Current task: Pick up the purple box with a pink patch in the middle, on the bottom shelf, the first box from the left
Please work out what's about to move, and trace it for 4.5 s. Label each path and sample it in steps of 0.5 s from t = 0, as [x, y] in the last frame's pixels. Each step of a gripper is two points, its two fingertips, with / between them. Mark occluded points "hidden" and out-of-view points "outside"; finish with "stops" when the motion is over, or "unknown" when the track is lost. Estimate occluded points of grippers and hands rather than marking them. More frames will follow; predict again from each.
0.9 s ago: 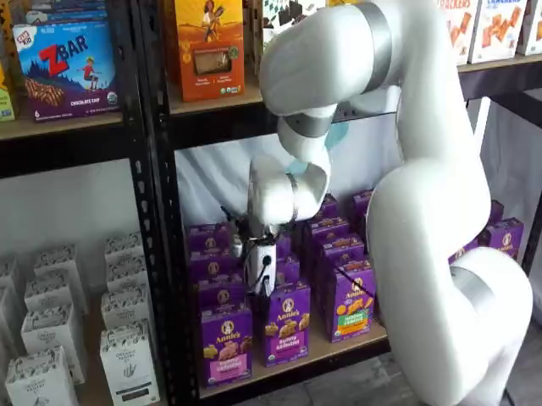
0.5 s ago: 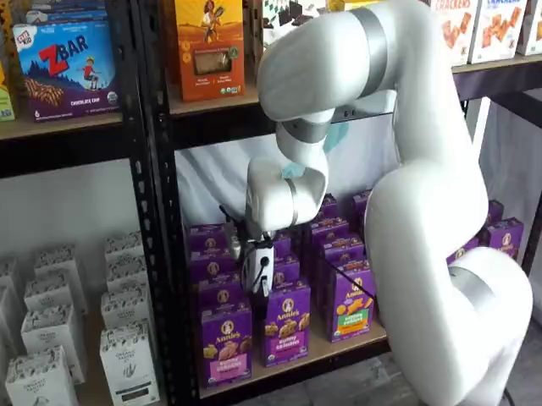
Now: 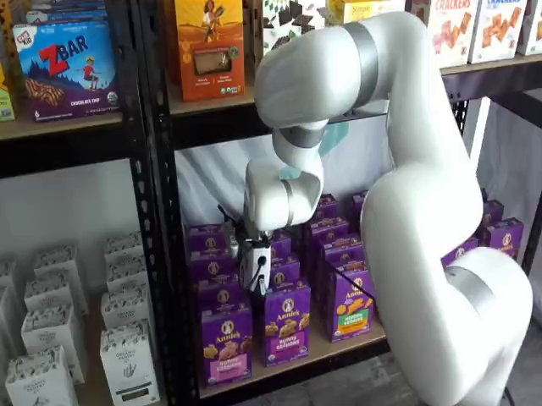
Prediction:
robot gripper: [257, 319]/[252, 304] [252, 321]/[246, 307] [247, 330]/[242, 315] [243, 338]/[238, 322] [241, 343]/[236, 328] [241, 343]/[237, 330] [240, 343]/[237, 332] [240, 343]/[237, 332] [240, 343]/[237, 332] [245, 341]/[241, 330]

